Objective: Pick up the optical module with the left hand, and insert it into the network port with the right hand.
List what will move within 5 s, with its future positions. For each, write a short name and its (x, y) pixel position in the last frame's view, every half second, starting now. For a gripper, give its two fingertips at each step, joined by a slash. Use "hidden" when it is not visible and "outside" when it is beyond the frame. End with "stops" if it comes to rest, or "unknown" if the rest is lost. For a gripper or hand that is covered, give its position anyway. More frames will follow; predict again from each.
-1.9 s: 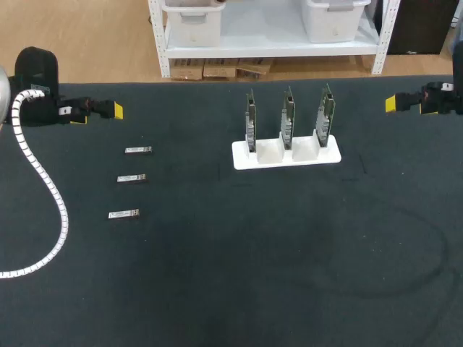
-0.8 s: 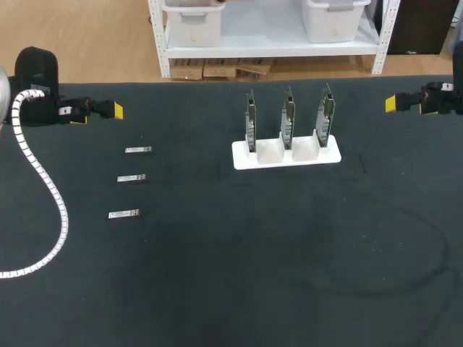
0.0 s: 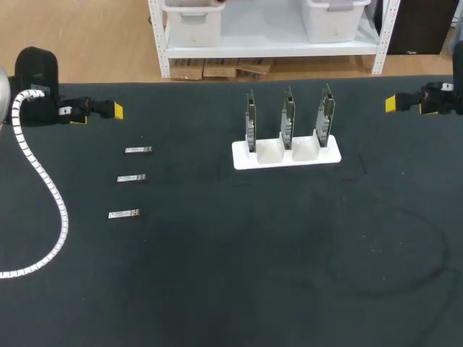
robot's left gripper: (85, 119)/(119, 115) (85, 119)/(118, 125) (78, 107)/(102, 124) (79, 104)/(103, 119) (87, 97)/(102, 125) (104, 103)/(104, 135) (121, 116)/(118, 145) (130, 126)/(127, 155) (131, 126)/(128, 154) (133, 134)/(129, 164) (138, 137)/(135, 168)

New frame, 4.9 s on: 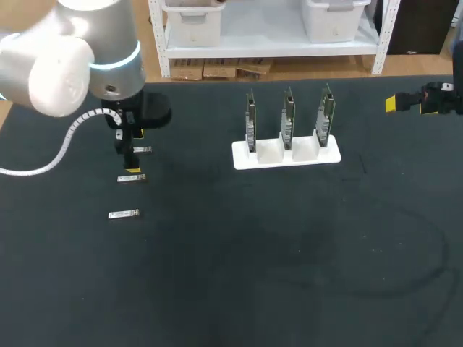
silver optical module: (138, 150) (138, 150) (138, 150) (138, 150) (138, 150) (138, 150) (139, 145) (135, 110) (130, 85) (148, 72) (166, 59)
robot's left gripper: (139, 138)/(135, 169) (129, 134)/(128, 164) (129, 137)/(127, 166) (130, 139)/(128, 167) (130, 141)/(128, 169) (129, 147)/(129, 165) (131, 154)/(131, 158) (125, 111)/(125, 115) (116, 96)/(117, 100) (142, 78)/(142, 83) (156, 66)/(156, 71)

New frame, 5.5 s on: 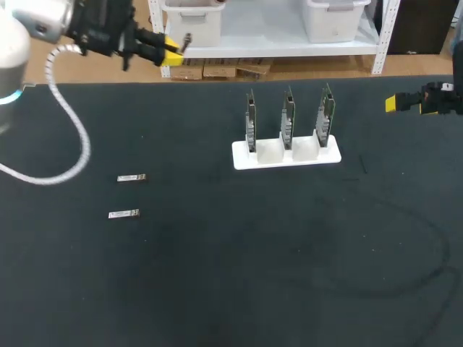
silver optical module: (184, 46) (208, 51) (216, 55) (238, 63) (242, 65) (246, 69) (248, 71) (252, 72) stops
robot's left gripper: (181, 54)/(181, 59) (206, 61)/(207, 66) (216, 65)/(216, 70) (244, 72)/(243, 77) (244, 74)/(243, 78) (248, 80)/(248, 84) (250, 82)/(250, 86) (254, 84)/(254, 87) stops

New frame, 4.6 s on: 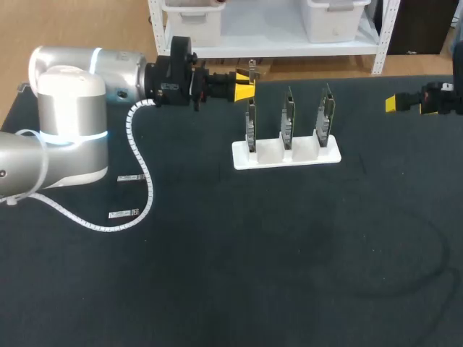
robot's right gripper: (389, 107)/(421, 110) (389, 107)/(421, 110) (389, 107)/(421, 110) (389, 107)/(421, 110) (389, 107)/(421, 109) (362, 78)/(392, 74) (361, 70)/(385, 68) (324, 67)/(338, 51) (322, 67)/(329, 53) (299, 67)/(300, 43) (278, 79)/(272, 51)

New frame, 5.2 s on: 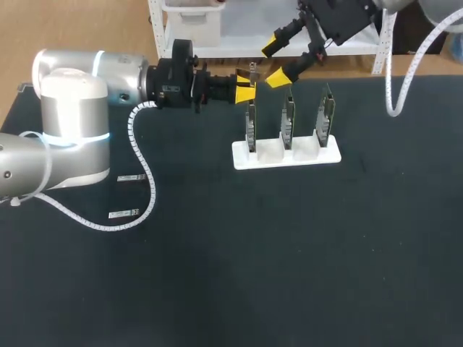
silver optical module: (253, 76) (253, 76) (253, 76) (253, 76) (253, 76) (255, 78) (259, 80) (263, 82) stops
robot's left gripper: (254, 87)/(254, 91) (254, 87)/(254, 91) (254, 87)/(254, 91) (254, 87)/(254, 91) (254, 87)/(254, 91) (255, 82)/(254, 97) (255, 75)/(254, 102) (250, 74)/(249, 101) (245, 78)/(245, 106) (240, 81)/(241, 108) (236, 84)/(238, 110)
robot's right gripper: (270, 81)/(265, 54) (258, 82)/(255, 55) (252, 83)/(248, 57) (250, 80)/(246, 57) (248, 73)/(247, 68) (252, 73)/(251, 69) (258, 73)/(257, 69) (260, 75)/(260, 71) stops

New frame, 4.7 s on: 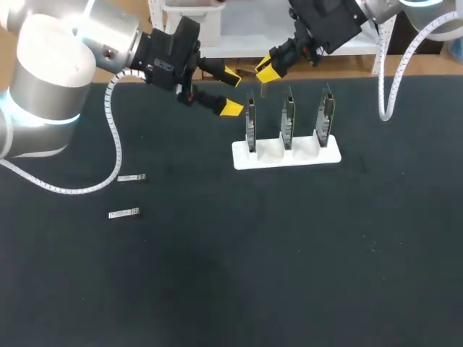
silver optical module: (264, 83) (265, 83) (266, 84) (267, 84) (268, 85) (267, 85) (268, 87) (269, 88) (265, 89) (254, 89) (254, 90)
robot's right gripper: (260, 77)/(260, 73) (261, 77)/(260, 73) (262, 77)/(261, 73) (263, 78)/(263, 74) (263, 78)/(263, 74) (263, 78)/(262, 73) (261, 81)/(260, 77) (267, 81)/(266, 77) (262, 80)/(261, 76) (250, 83)/(249, 79) (251, 83)/(250, 79)

